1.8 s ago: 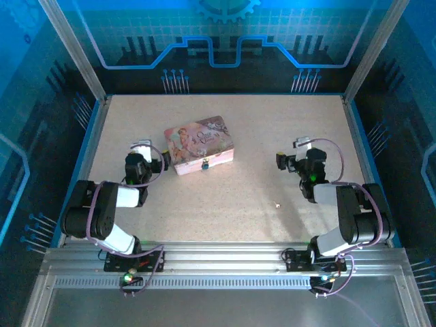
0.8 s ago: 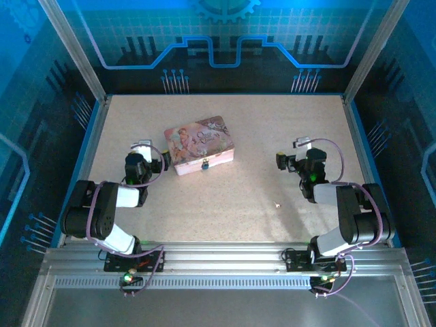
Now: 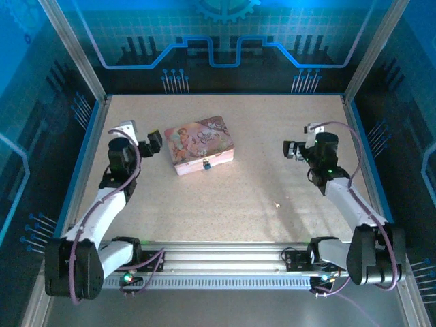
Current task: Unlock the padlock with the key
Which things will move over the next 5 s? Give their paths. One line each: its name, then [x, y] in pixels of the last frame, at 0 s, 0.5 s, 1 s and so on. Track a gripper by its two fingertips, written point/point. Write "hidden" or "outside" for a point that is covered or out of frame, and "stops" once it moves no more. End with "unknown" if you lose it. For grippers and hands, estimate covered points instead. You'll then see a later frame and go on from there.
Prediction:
small metal key: [277, 205] [277, 205] [277, 205] [277, 205] [277, 205] [277, 205] hidden hidden hidden [255, 171] [249, 168]
robot's left gripper: [130, 136]/[154, 131] [169, 154]/[188, 147] [202, 170]/[221, 165] [207, 169]/[225, 164] [207, 169]/[225, 164] [207, 169]/[225, 164] [207, 169]/[225, 164] [207, 169]/[225, 164] [207, 167]/[225, 163] [233, 162]/[243, 160] [244, 164]/[251, 163]
robot's right gripper: [289, 142]/[313, 141] [284, 173]/[303, 177] [276, 200]/[289, 204] [278, 205]/[288, 209] [277, 203]/[286, 207] [277, 205]/[283, 207] [278, 206]/[282, 208] [279, 206]/[279, 206] [271, 191]/[271, 191] [258, 171]/[258, 172] [250, 171]/[250, 171]

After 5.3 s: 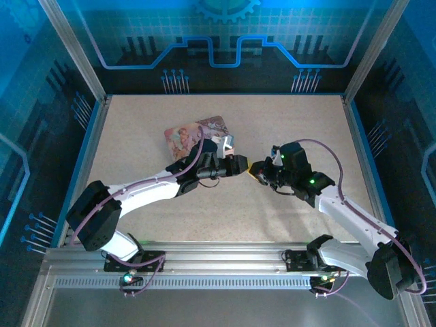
small metal key: [247, 168] [245, 167] [242, 162] [238, 155] [239, 157] [238, 157] [239, 158] [239, 159] [246, 166] [257, 175] [266, 177]
robot's left gripper: [245, 164]/[250, 163] [246, 163]/[246, 163] [239, 153]/[240, 153] [238, 146]/[239, 146] [240, 149]/[240, 149] [240, 149]/[240, 149] [240, 149]/[240, 149] [233, 143]/[242, 148] [205, 131]/[227, 134] [205, 129]/[229, 131] [215, 130]/[237, 131]
robot's right gripper: [248, 170]/[248, 171] [248, 170]/[248, 170] [251, 163]/[254, 164] [251, 152]/[252, 151] [243, 157]/[244, 154] [239, 158]/[240, 156] [239, 156]/[239, 156] [240, 159]/[240, 159] [249, 171]/[249, 170] [259, 178]/[259, 178] [268, 180]/[269, 180]

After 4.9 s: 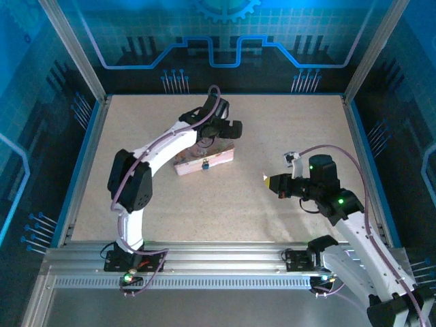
pink illustrated tin box: [200, 145] [200, 145] [202, 146] [212, 148] [230, 155] stops
small blue padlock: [205, 165] [206, 165] [206, 166] [209, 168] [215, 173] stops
small metal key: [264, 177] [270, 177] [277, 179] [286, 178] [297, 176] [292, 176] [271, 177] [251, 170] [241, 162] stops
robot's left gripper: [213, 129]/[236, 130] [218, 136]/[239, 138] [220, 138]/[242, 141] [230, 146]/[252, 150] [244, 158]/[265, 164] [246, 156]/[267, 162] [213, 155]/[234, 161] [189, 172]/[209, 174] [199, 174]/[216, 177] [205, 176]/[219, 180] [210, 175]/[221, 178]
robot's right gripper: [267, 180]/[267, 180] [272, 181]/[273, 181] [278, 183]/[278, 183] [287, 183]/[287, 183] [297, 180]/[297, 180] [293, 180]/[293, 180] [275, 182]/[275, 183] [249, 175]/[249, 175] [240, 165]/[240, 165] stops

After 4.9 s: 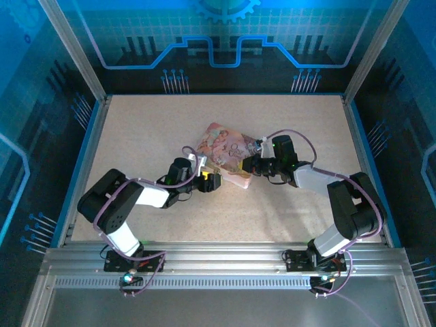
small blue padlock: [218, 174] hidden hidden hidden hidden hidden hidden [232, 177] stops
small metal key: [240, 162] [240, 162] [240, 162] [241, 162] [242, 162] [246, 167] [243, 186] [242, 192] [241, 189] [240, 187] [239, 185]
robot's left gripper: [210, 175]/[221, 178] [214, 174]/[223, 177] [216, 175]/[224, 177] [218, 176]/[224, 178] [221, 176]/[225, 177] [222, 179]/[226, 180] [226, 179]/[230, 179] [229, 179]/[232, 179] stops
robot's right gripper: [240, 166]/[240, 166] [240, 166]/[240, 166] [241, 165]/[241, 165] [241, 166]/[241, 166] [242, 166]/[242, 166] [248, 168]/[248, 168] [245, 190]/[245, 190] [244, 193]/[244, 193] [243, 190]/[243, 190] [241, 188]/[241, 188] [240, 187]/[240, 187]

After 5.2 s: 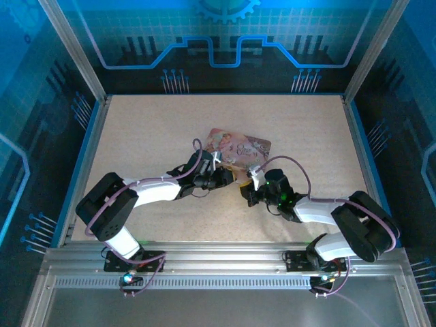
small metal key: [238, 184] [238, 183] [239, 182] [239, 181] [239, 182] [239, 182] [237, 181] [236, 180] [236, 178] stops
robot's right gripper: [240, 187]/[240, 187] [240, 187]/[240, 187] [240, 185]/[240, 185] [241, 185]/[242, 185] [241, 185]/[241, 185] [240, 185]/[240, 185] [239, 185]/[239, 184] [238, 183]/[238, 182] [238, 180]/[238, 179] stops

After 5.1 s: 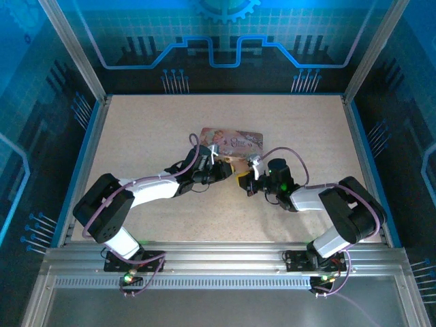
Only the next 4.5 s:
small blue padlock: [232, 172] [232, 172] [232, 172] [232, 172] [230, 172] [227, 172] [222, 170] [222, 170] [225, 170] hidden
small metal key: [236, 175] [235, 175] [235, 174] [234, 172] [233, 173] [240, 167] [264, 159] [281, 160] stops
robot's left gripper: [229, 172]/[232, 171] [229, 172]/[233, 170] [229, 172]/[233, 170] [228, 173]/[234, 171] [228, 176]/[234, 174] [210, 172]/[221, 170] [227, 151]/[241, 152] [253, 150]/[265, 153] [252, 157]/[264, 160] [250, 170]/[262, 174]
robot's right gripper: [236, 177]/[236, 177] [236, 177]/[237, 177] [236, 177]/[236, 177] [234, 174]/[235, 174] [233, 177]/[233, 177] [239, 170]/[239, 170] [269, 156]/[269, 156] [285, 166]/[285, 166] stops

